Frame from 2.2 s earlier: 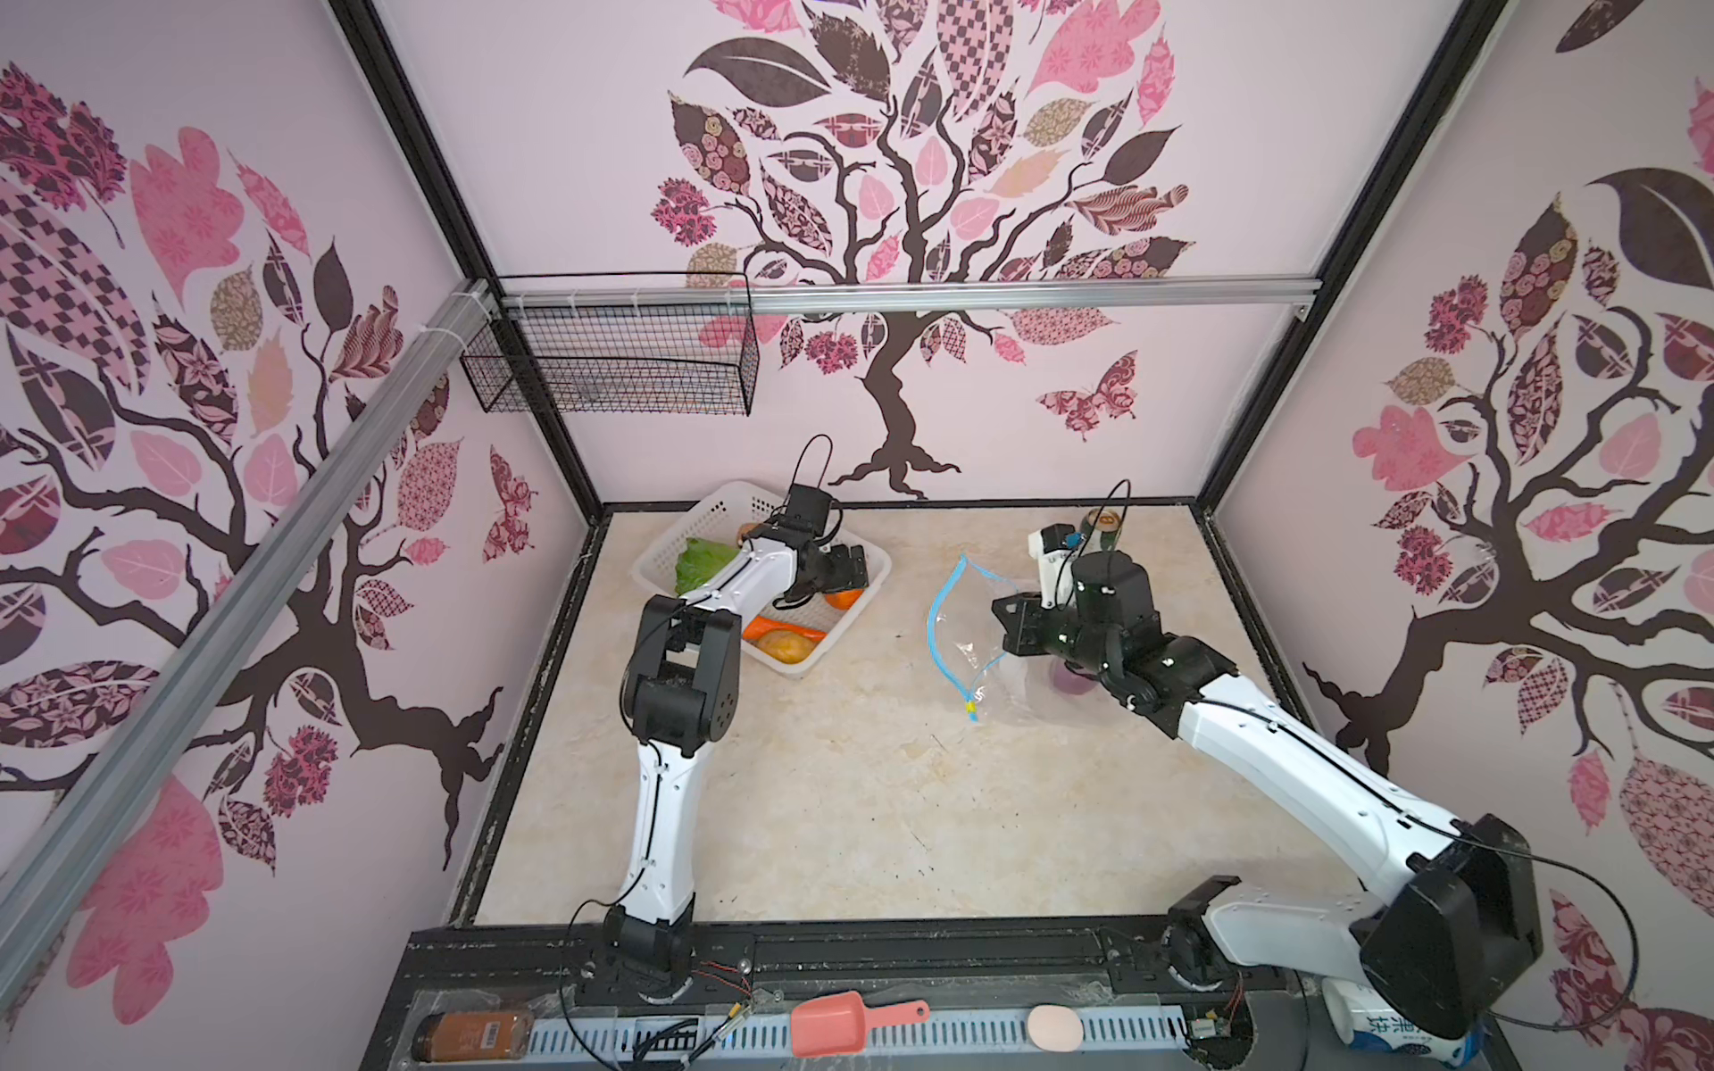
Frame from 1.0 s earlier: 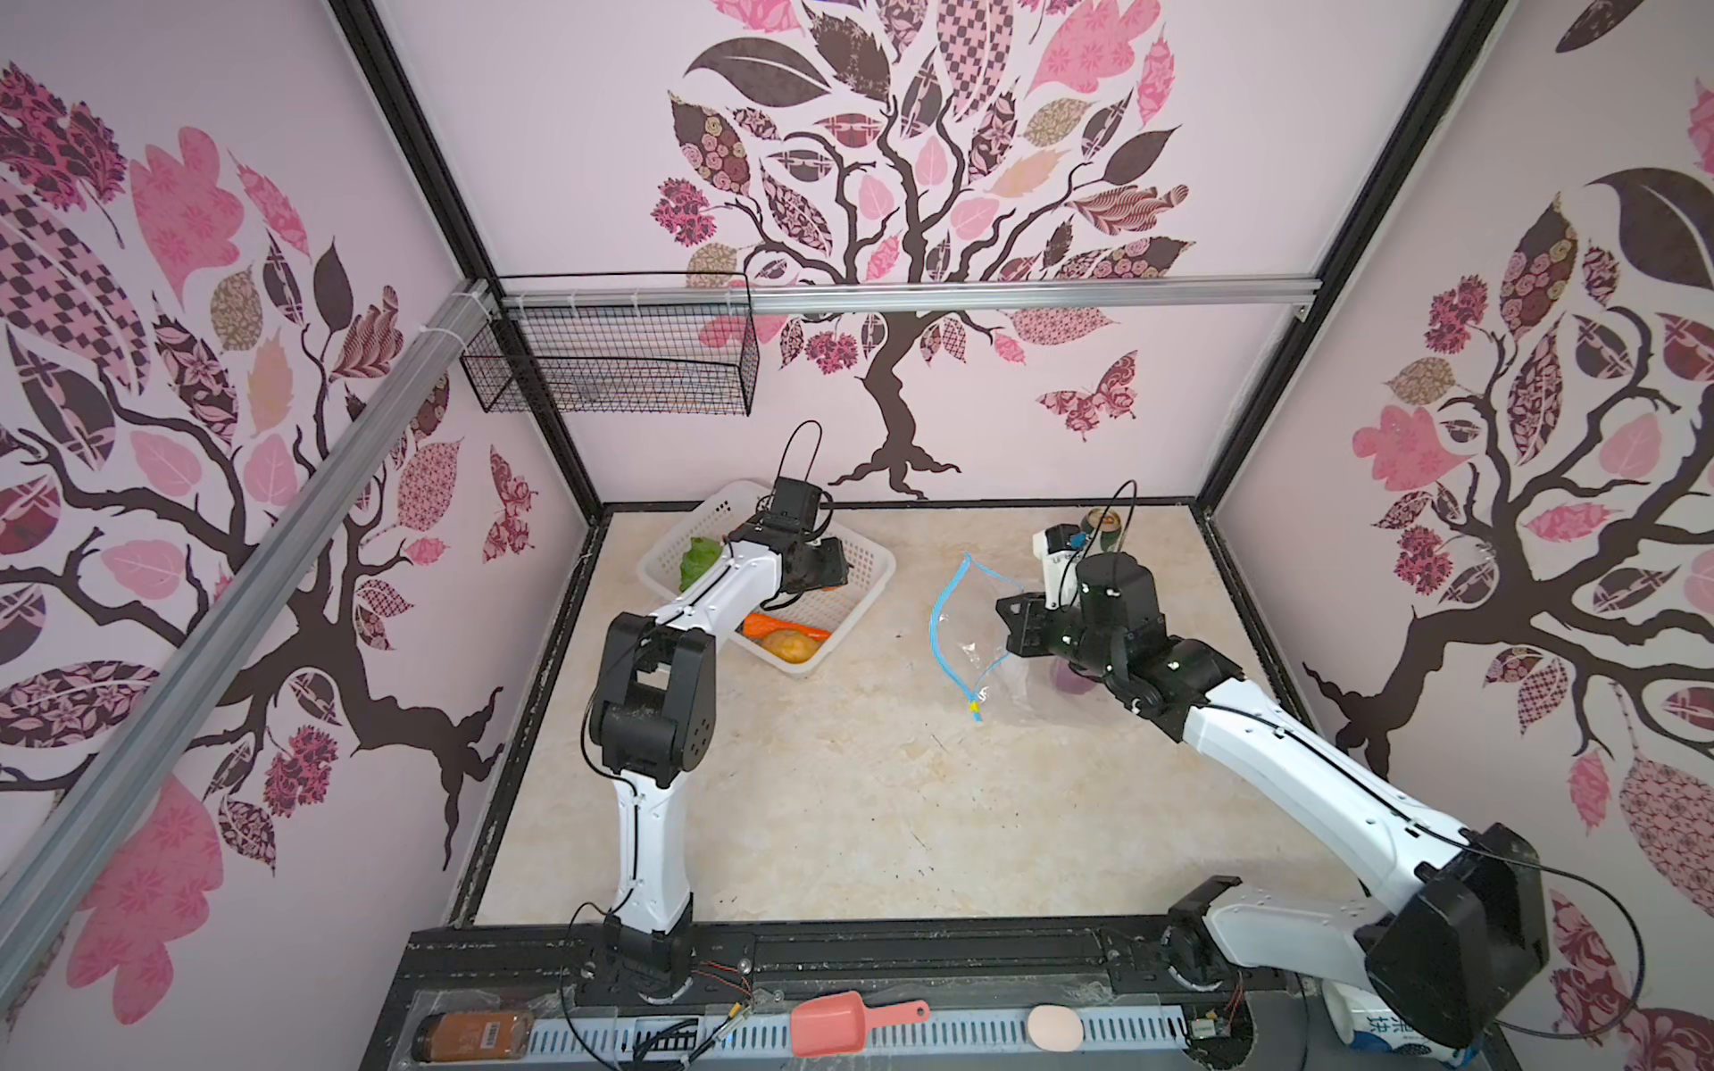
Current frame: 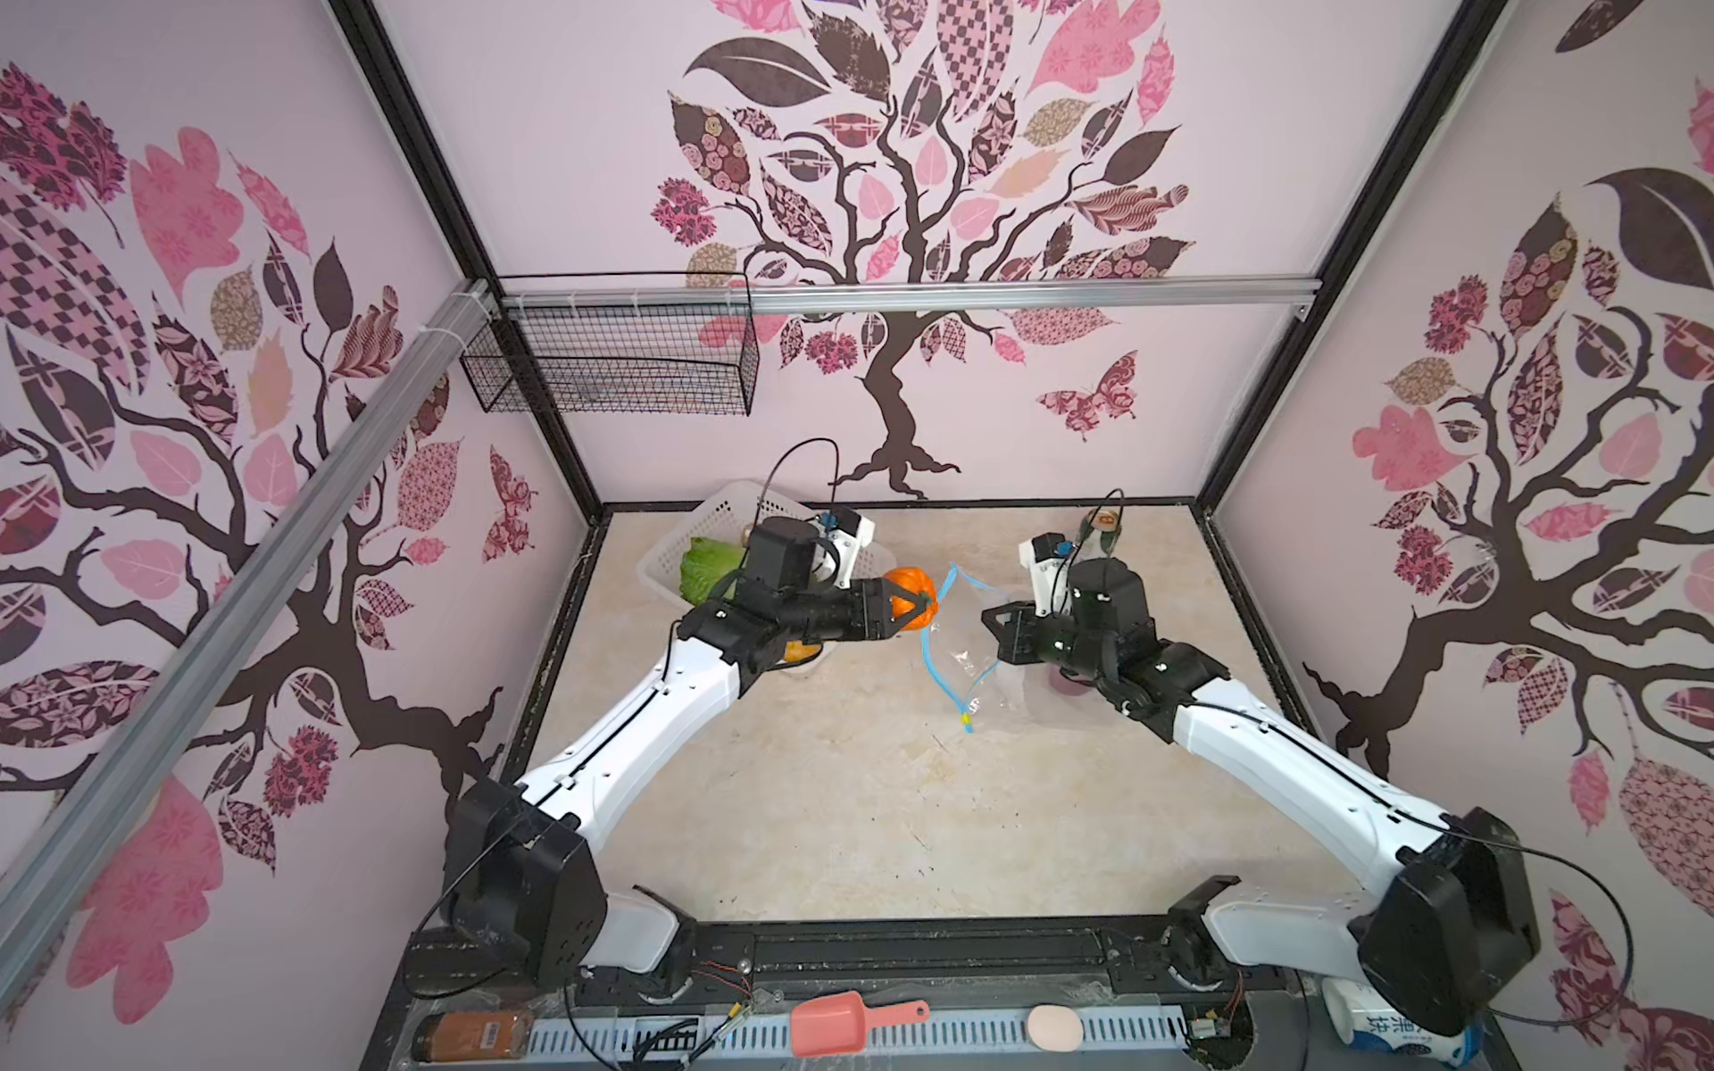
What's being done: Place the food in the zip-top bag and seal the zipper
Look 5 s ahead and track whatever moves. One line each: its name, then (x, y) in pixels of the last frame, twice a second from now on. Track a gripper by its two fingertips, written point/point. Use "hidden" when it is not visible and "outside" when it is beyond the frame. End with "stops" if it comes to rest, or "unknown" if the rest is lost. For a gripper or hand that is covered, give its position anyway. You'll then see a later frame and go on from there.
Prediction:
round orange tomato: (908, 597) (945, 637) (951, 670) (1016, 689) (1059, 695) stops
robot's left gripper: (899, 609)/(923, 607) (935, 649)/(960, 649) (934, 664)/(968, 666) (927, 666)/(977, 666) (896, 621)/(945, 618) (786, 598)/(838, 585) (760, 624)/(815, 605) (770, 639)/(820, 615) (792, 640)/(842, 619) (782, 634)/(834, 622) (774, 643)/(831, 637)

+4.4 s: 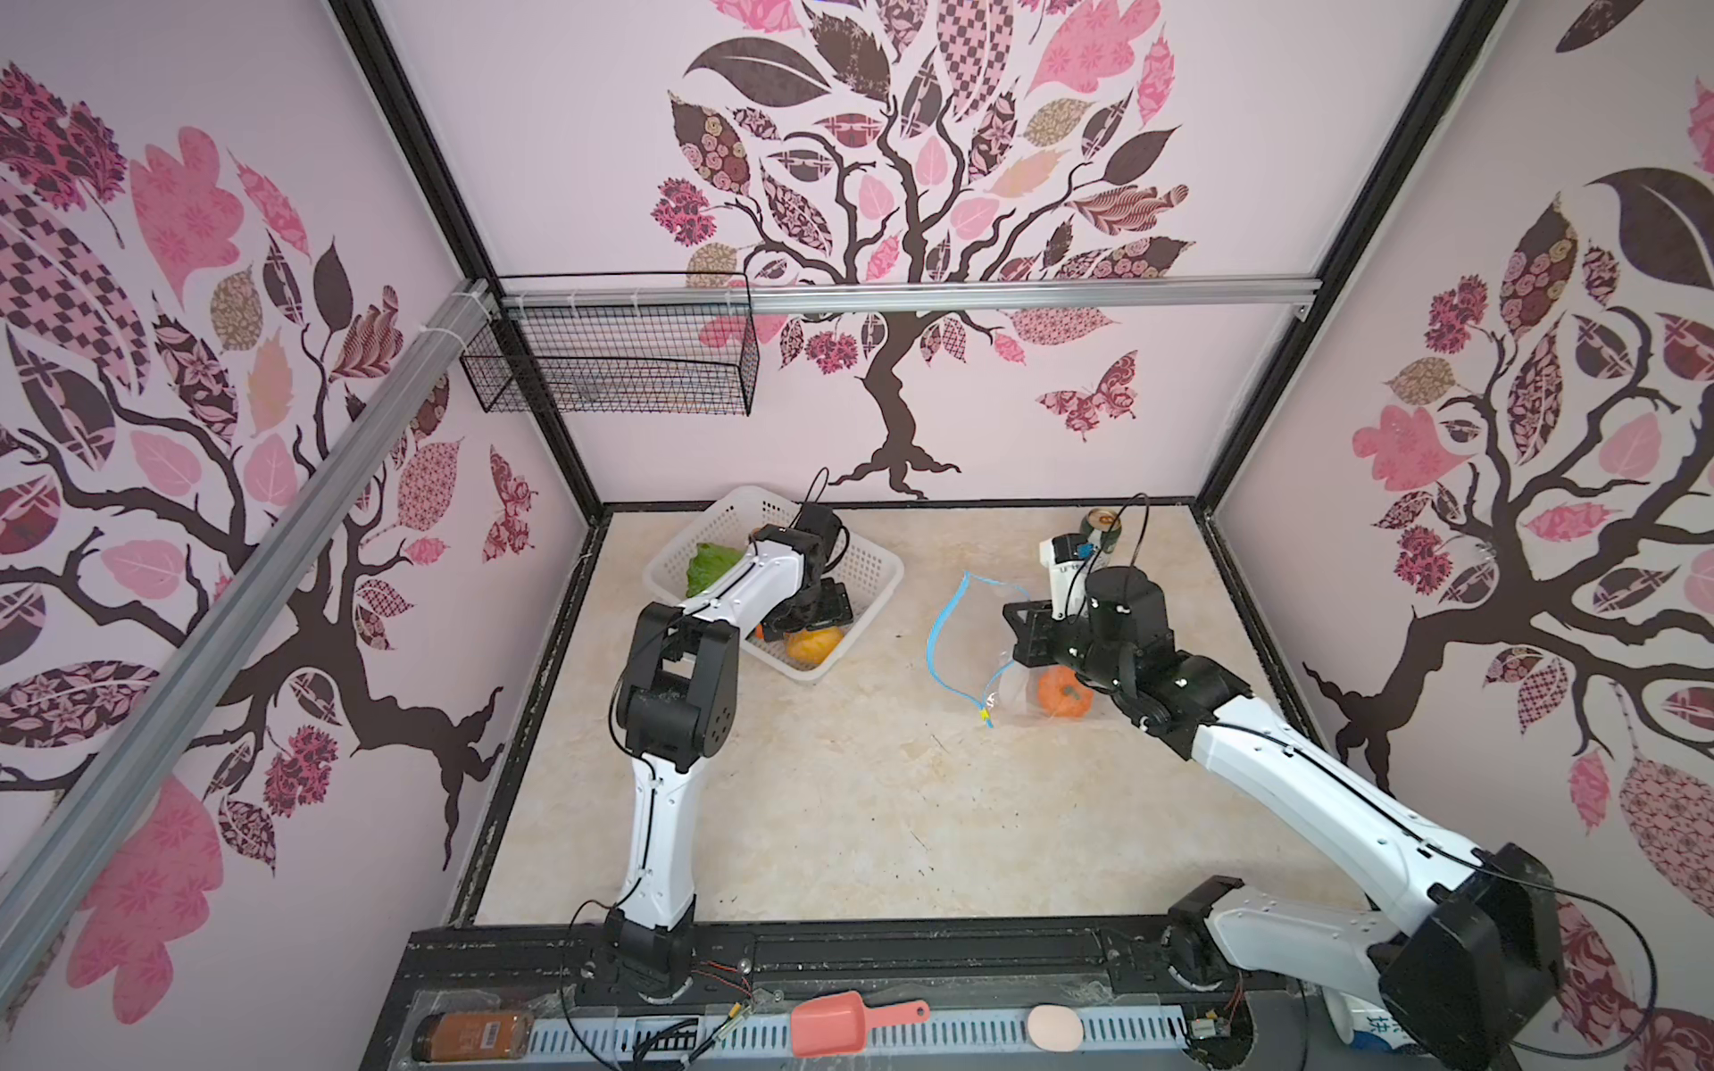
yellow oval potato: (811, 643) (813, 644) (815, 646) (817, 648) (819, 648) (821, 648) (823, 647) (820, 629) hidden hidden (964, 656)
robot's left gripper: (781, 634)/(834, 622) (775, 640)/(833, 632) (782, 635)/(839, 631) (815, 594)/(872, 591) (796, 630)/(850, 601) (808, 659)/(845, 614) (812, 666)/(844, 629) (816, 646)/(837, 625) (805, 590)/(831, 573) (858, 614)/(885, 608) (946, 650)/(972, 658)

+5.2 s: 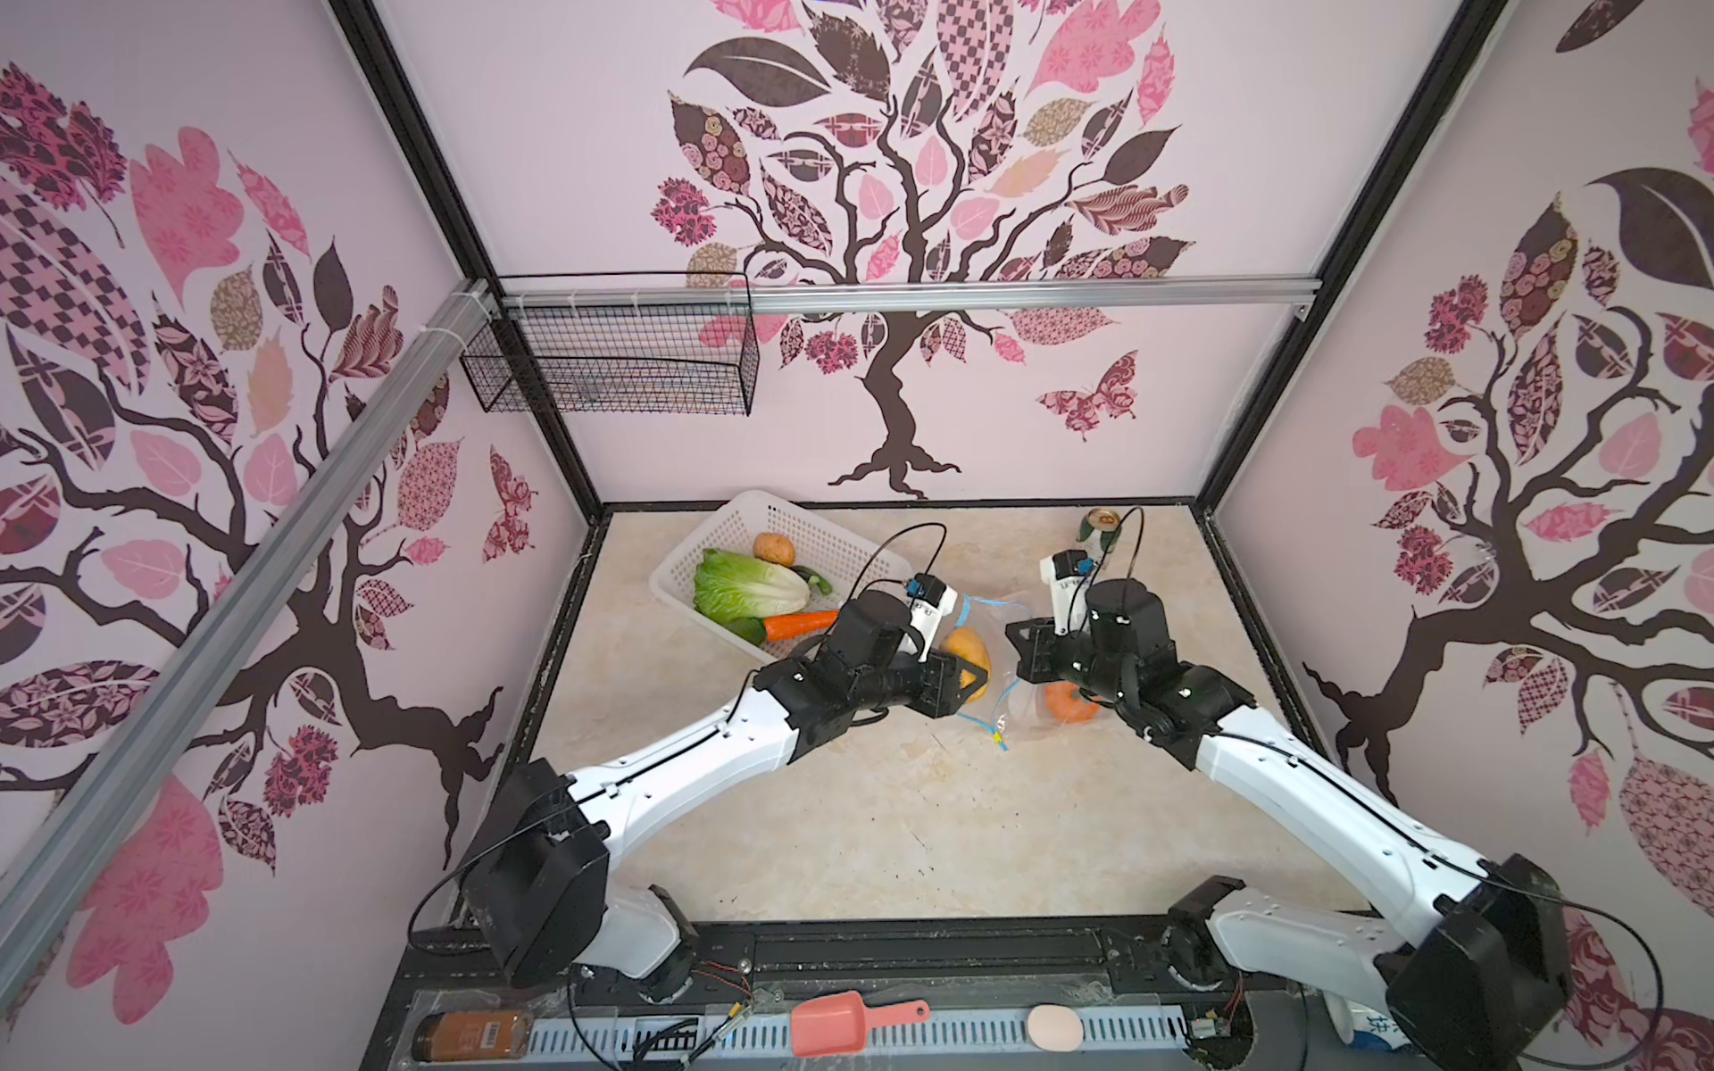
yellow oval potato: (964, 656) (976, 651) (1009, 675) (1046, 714) stops
robot's left gripper: (959, 668)/(984, 678) (978, 647)/(1004, 657) (963, 664)/(1007, 680) (960, 648)/(1006, 665) (881, 587)/(942, 593) (816, 574)/(868, 552) (804, 608)/(829, 567) (806, 632)/(816, 592) (785, 641)/(791, 601) (785, 652)/(789, 618) (788, 642)/(791, 625)

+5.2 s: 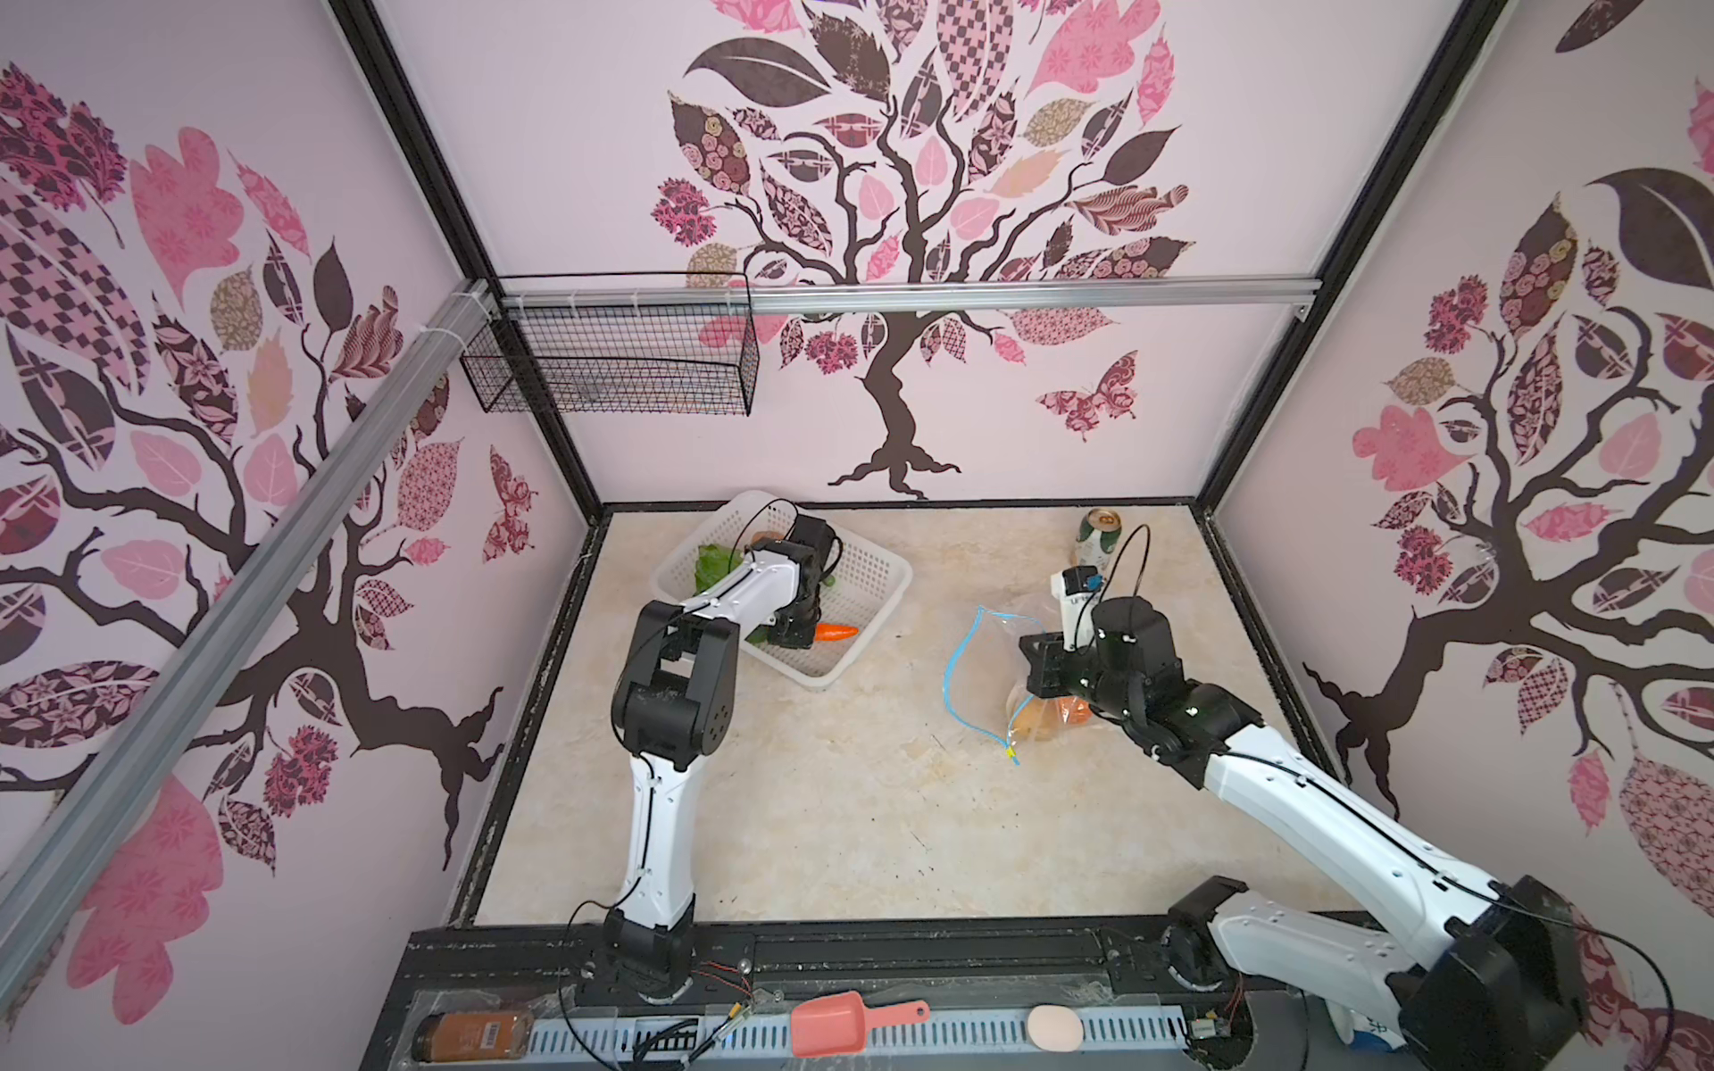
clear zip-top bag with blue zipper: (1026, 677) (1023, 673) (1005, 660) stops
round orange tomato: (1069, 704) (1069, 702) (1057, 692) (1044, 686) (1038, 685) stops
yellow oval potato: (1039, 720) (1034, 716) (1015, 703) (1001, 697) stops
carrot with green leaves: (801, 632) (810, 585) (828, 564) (872, 558) (926, 579) (951, 607) (955, 647) (953, 685) (947, 693) stops
robot's left gripper: (791, 641)/(794, 624) (797, 593)/(802, 574) (807, 562)/(816, 545) (856, 547)/(872, 537) (932, 586)/(952, 587) (942, 615)/(963, 619) (925, 639)/(972, 651) (894, 622)/(957, 637) (863, 622)/(909, 630) (903, 632)/(940, 645) (905, 634)/(939, 650)
robot's right gripper: (1022, 641)/(1022, 641) (1019, 634)/(1020, 634) (991, 615)/(991, 615) stops

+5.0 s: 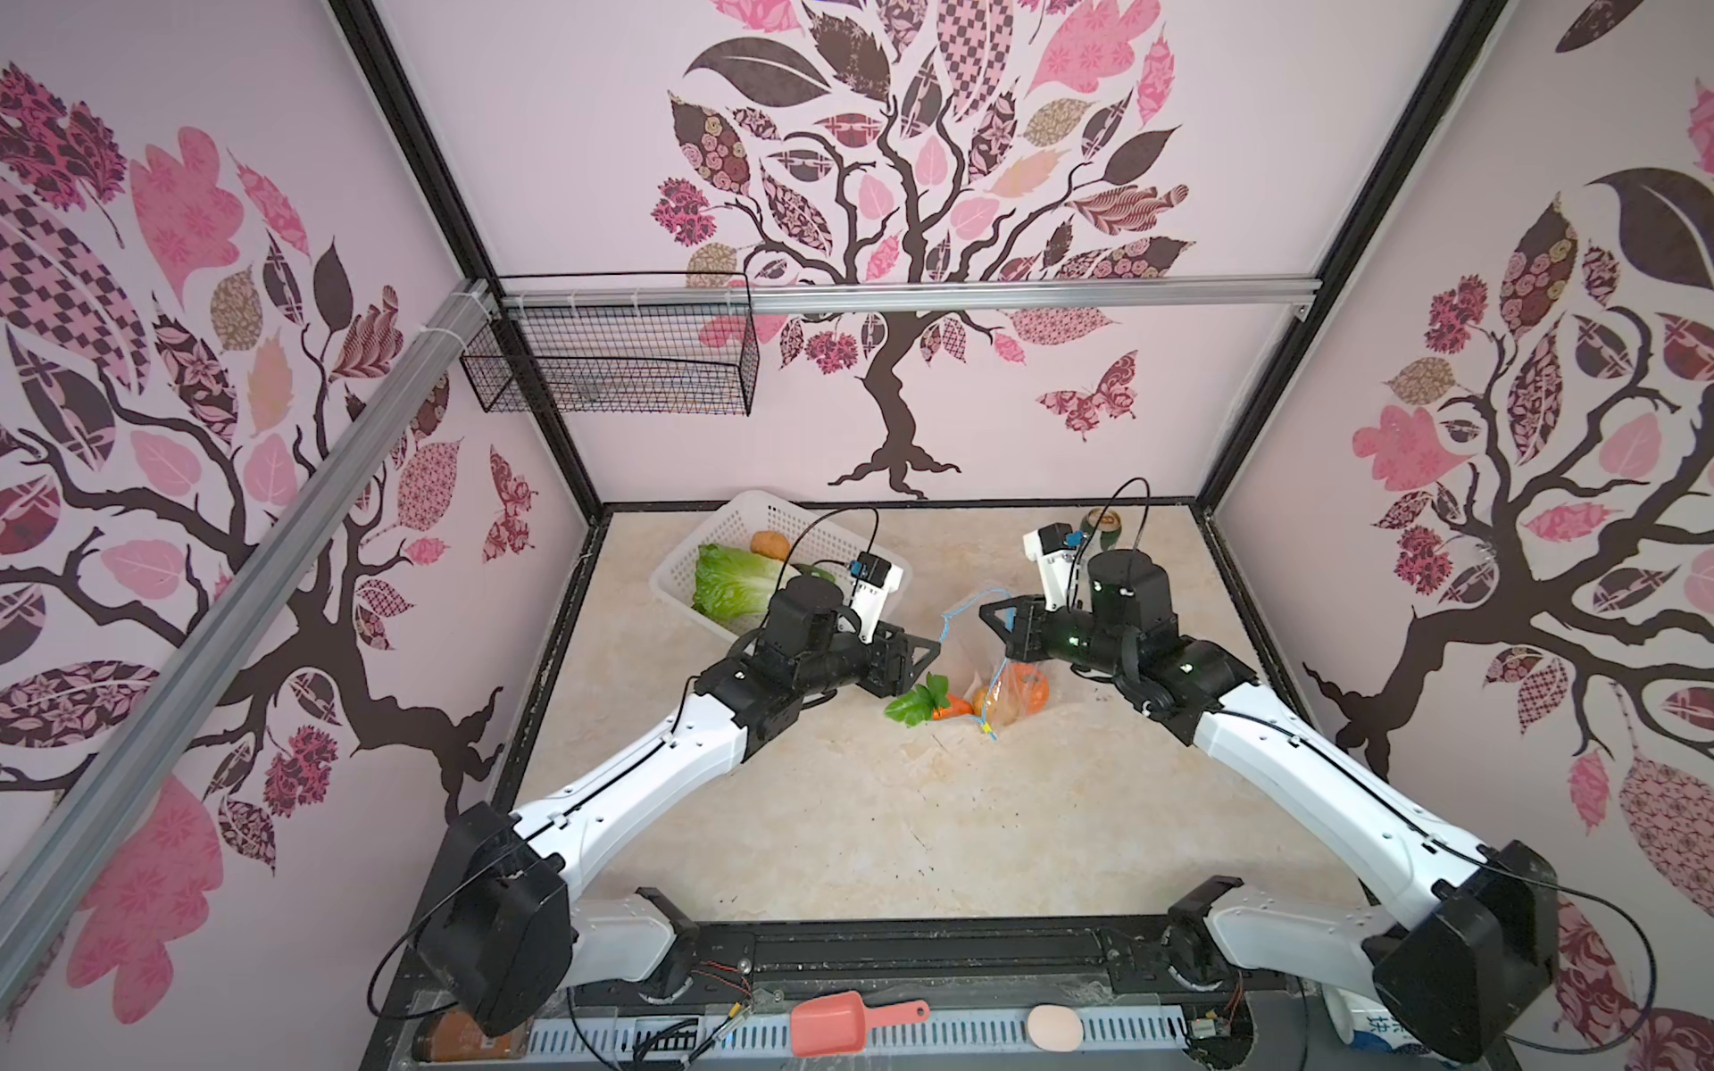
clear zip-top bag with blue zipper: (1004, 659) (1002, 659) (982, 652) (989, 642) (991, 648) (991, 645) (1039, 648) (1023, 677) (1024, 663) stops
round orange tomato: (1026, 688) (1026, 688) (995, 692) (967, 697) (1009, 711) (1010, 712) (1090, 720) (1063, 742) (1058, 731) stops
yellow oval potato: (996, 704) (996, 704) (977, 700) (964, 702) (974, 702) (972, 699) (1053, 702) (1012, 723) (1009, 708) stops
carrot with green leaves: (945, 704) (948, 696) (971, 686) (1006, 677) (982, 665) (980, 664) (1031, 675) (1007, 696) (1012, 684) (1022, 667) (1018, 667)
round orange-brown onion: (771, 546) (771, 546) (771, 546) (771, 546) (771, 546) (771, 546) (771, 546) (771, 546) (771, 546) (777, 550) (805, 568)
purple onion: hidden hidden hidden (975, 656) (1017, 666) (1012, 667) (1079, 667) (1061, 693) (1066, 685) stops
robot's left gripper: (905, 634)/(939, 650) (913, 657)/(919, 660) (933, 626)/(935, 626) (959, 607)/(961, 607) (937, 599)/(939, 599) (939, 596)/(941, 596) (957, 594)/(958, 594) (957, 621)/(962, 621) (866, 578)/(922, 577) (885, 583)/(936, 586) (872, 675)/(927, 681)
robot's right gripper: (980, 611)/(981, 611) (980, 612)/(981, 612) (997, 612)/(998, 611) (1044, 591)/(1045, 591) (1023, 613)/(1040, 611) (1009, 637)/(1010, 637) (1064, 589)/(1064, 589) (1035, 637)/(1035, 637) (1051, 614)/(1052, 614) (1059, 603)/(1059, 603) (1044, 605)/(1045, 605)

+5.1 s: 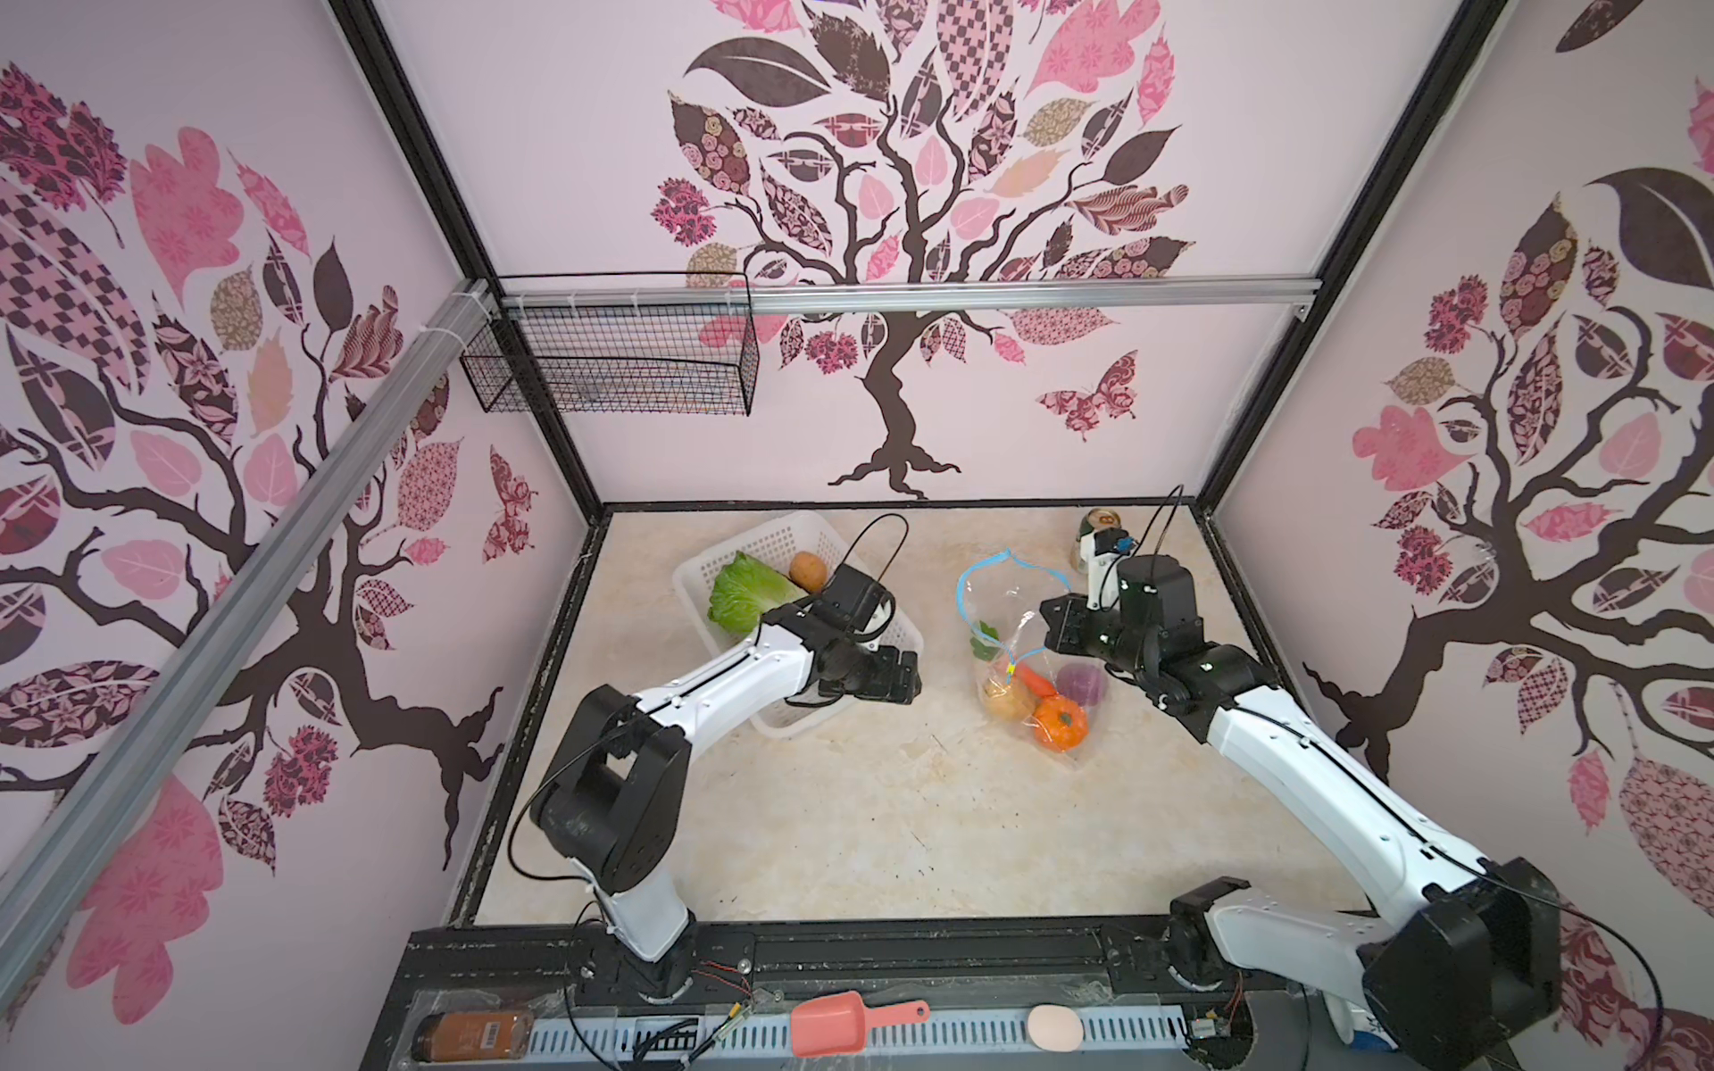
white plastic basket: (795, 621) (742, 621) (715, 627) (715, 627) (720, 624) (776, 604) stops
green napa cabbage: (763, 600) (707, 619) (680, 616) (680, 616) (689, 612) (756, 580) stops
round orange-brown onion: (809, 570) (753, 584) hidden hidden (720, 576) hidden hidden (819, 570) stops
small dark green cucumber: hidden (790, 624) hidden hidden hidden hidden hidden (828, 613) stops
robot's left gripper: (863, 685)/(918, 690) (764, 726)/(823, 715) (755, 663)/(815, 643) (762, 622)/(806, 587) (786, 611)/(812, 592) (850, 623)/(872, 619) (826, 641)/(867, 639) (789, 558)/(826, 547) (797, 551)/(832, 541) (797, 567)/(835, 556) (804, 569)/(830, 562)

